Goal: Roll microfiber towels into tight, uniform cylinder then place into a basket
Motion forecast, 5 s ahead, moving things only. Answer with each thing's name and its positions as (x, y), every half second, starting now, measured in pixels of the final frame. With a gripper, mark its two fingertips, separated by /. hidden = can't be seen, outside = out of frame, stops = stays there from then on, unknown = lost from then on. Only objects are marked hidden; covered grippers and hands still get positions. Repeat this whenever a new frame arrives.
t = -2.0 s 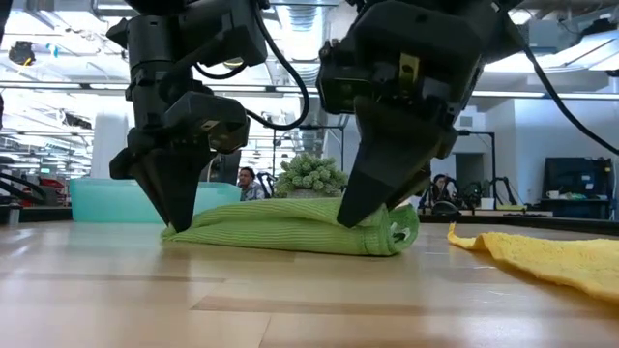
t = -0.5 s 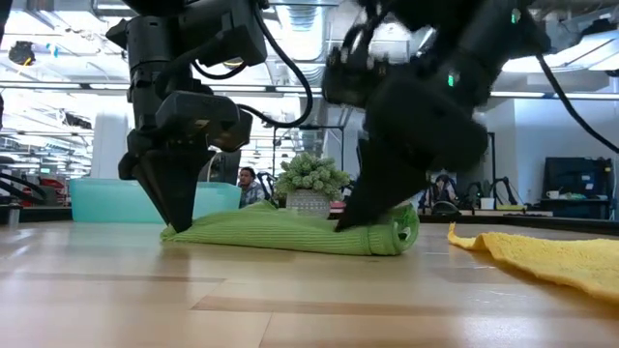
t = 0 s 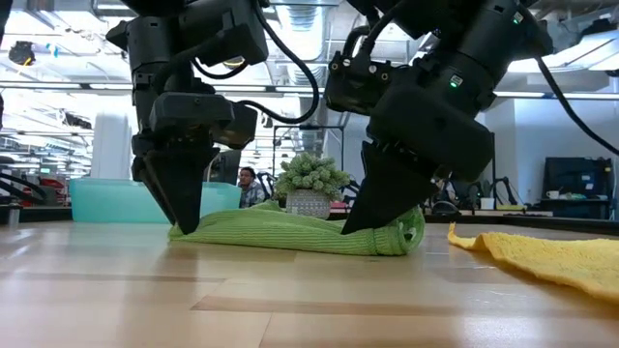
green microfiber towel: (298, 230) (302, 227) (300, 226) (301, 227) (302, 229) (304, 231) (298, 231) (288, 230) (282, 229) stops
robot's left gripper: (187, 234)/(190, 233) (184, 220)/(181, 221) (199, 138)/(181, 142) (219, 198)/(200, 211) (232, 210)/(216, 219) (228, 241)/(214, 251) (206, 251)/(207, 254) (193, 257)/(202, 254) stops
robot's right gripper: (345, 244)/(345, 239) (348, 247)/(348, 242) (349, 248)/(349, 243) (350, 250)/(350, 244) (351, 250)/(350, 245) (351, 249)/(350, 244) (372, 233)/(368, 229) (398, 240)/(392, 233) (414, 145)/(408, 141) (406, 152)/(385, 144) (394, 215)/(364, 190)

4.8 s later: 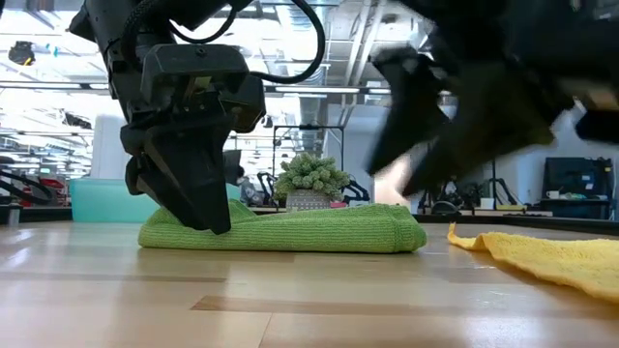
green microfiber towel: (282, 229) (277, 230) (272, 230) (268, 229) (267, 228) (266, 228) (267, 229) (260, 227) (246, 219) (271, 215) (271, 222)
robot's left gripper: (192, 257)/(201, 252) (192, 257)/(201, 252) (197, 255)/(199, 254) (196, 224)/(189, 231) (166, 181)/(142, 198) (184, 198)/(164, 213) (178, 232)/(162, 247) (169, 247)/(168, 248) (106, 206)/(106, 204) (159, 206)/(162, 204) (144, 244)/(149, 243)
robot's right gripper: (395, 193)/(362, 171) (391, 253)/(368, 225) (378, 261)/(371, 247) (367, 255)/(366, 252) (369, 257)/(368, 255) (369, 257)/(369, 256) (371, 256)/(370, 254) (363, 246)/(362, 244) (365, 210)/(364, 211) (325, 188)/(325, 190) (336, 199)/(336, 202)

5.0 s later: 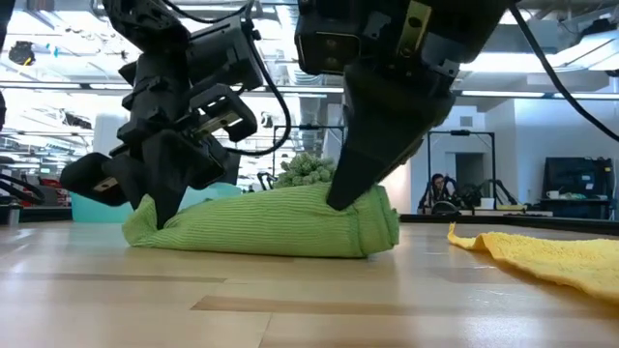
green microfiber towel: (271, 222) (272, 220) (272, 217) (271, 221) (268, 227) (266, 233) (262, 231) (262, 231) (266, 232) (270, 233) (278, 237)
robot's left gripper: (144, 244)/(149, 243) (143, 246)/(148, 244) (143, 246)/(146, 245) (143, 244)/(146, 242) (150, 241)/(154, 239) (148, 245)/(160, 236) (119, 244)/(136, 217) (135, 204)/(138, 185) (161, 149)/(141, 131) (187, 206)/(173, 200) (190, 239)/(193, 235)
robot's right gripper: (336, 199)/(336, 202) (397, 232)/(391, 232) (344, 87)/(341, 92) (313, 177)/(311, 169) (342, 247)/(338, 237) (341, 254)/(338, 246) (347, 262)/(343, 253) stops

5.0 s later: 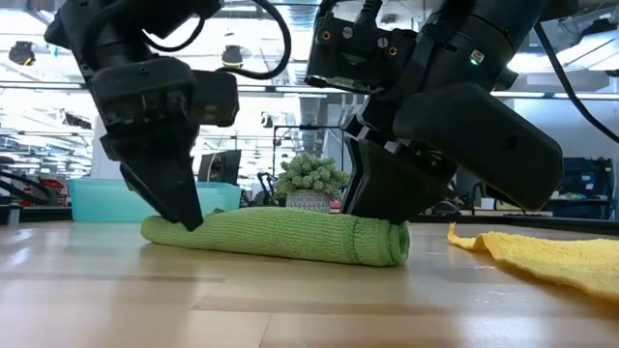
green microfiber towel: (279, 237) (282, 236) (287, 233) (290, 226) (290, 226) (290, 226) (290, 226) (290, 226) (290, 226) (290, 226) (296, 227)
robot's left gripper: (189, 241)/(191, 238) (179, 249)/(184, 246) (178, 250)/(183, 247) (177, 251)/(182, 247) (178, 250)/(181, 248) (180, 250)/(182, 248) (180, 250)/(183, 247) (181, 250)/(184, 247) (181, 249)/(184, 247) (181, 249)/(184, 247) (193, 245)/(198, 241)
robot's right gripper: (349, 263)/(345, 254) (360, 263)/(355, 254) (379, 246)/(374, 239) (432, 193)/(426, 189) (483, 108)/(479, 105) (462, 135)/(462, 143) (423, 164)/(431, 202) (401, 159)/(412, 209) (391, 167)/(406, 213) (374, 170)/(389, 224) (375, 181)/(392, 232)

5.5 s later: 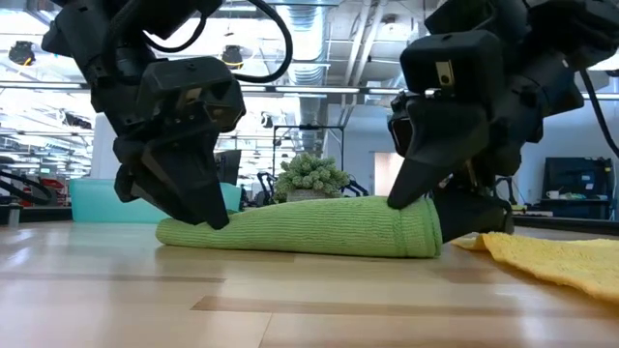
robot's left gripper: (209, 237)/(219, 231) (214, 234)/(224, 227) (215, 233)/(224, 227) (205, 239)/(209, 228) (206, 158)/(205, 142) (214, 190)/(218, 179) (187, 154)/(189, 136) (200, 167)/(201, 136) (191, 224)/(199, 201) (211, 228)/(218, 204) (231, 235)/(236, 214)
robot's right gripper: (386, 205)/(405, 248) (397, 231)/(408, 253) (403, 244)/(405, 248) (404, 246)/(406, 250) (406, 248)/(407, 250) (406, 249)/(407, 250) (409, 249)/(410, 251) (407, 248)/(409, 251) (404, 248)/(405, 250) stops

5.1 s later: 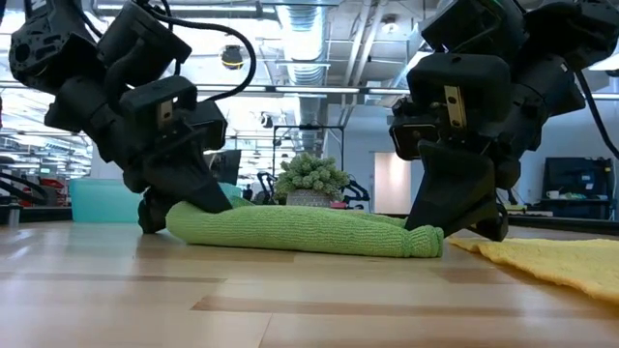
green microfiber towel: (302, 229) (275, 205) (230, 152) (212, 125) (195, 132) (180, 156) (168, 174) (167, 182) (169, 186) (172, 189) (174, 194)
teal plastic basket: (155, 201) (155, 201) (155, 201) (155, 201) (155, 201) (155, 201) (155, 201) (158, 201) (165, 201) stops
robot's left gripper: (231, 231)/(234, 217) (223, 198)/(223, 197) (191, 144)/(191, 143) (181, 120)/(182, 120) (165, 122)/(166, 122) (139, 149)/(140, 149) (139, 165)/(140, 166) (135, 165)/(136, 166) (132, 175)/(133, 176) (129, 182)/(130, 183) (121, 185)/(126, 186)
robot's right gripper: (401, 247)/(402, 249) (353, 214)/(353, 216) (283, 148)/(284, 149) (267, 106)/(267, 107) (224, 126)/(225, 127) (211, 151)/(211, 151) (212, 157)/(213, 158) (210, 179)/(211, 179) (218, 180)/(219, 181) (222, 173)/(223, 173) (227, 176)/(229, 177)

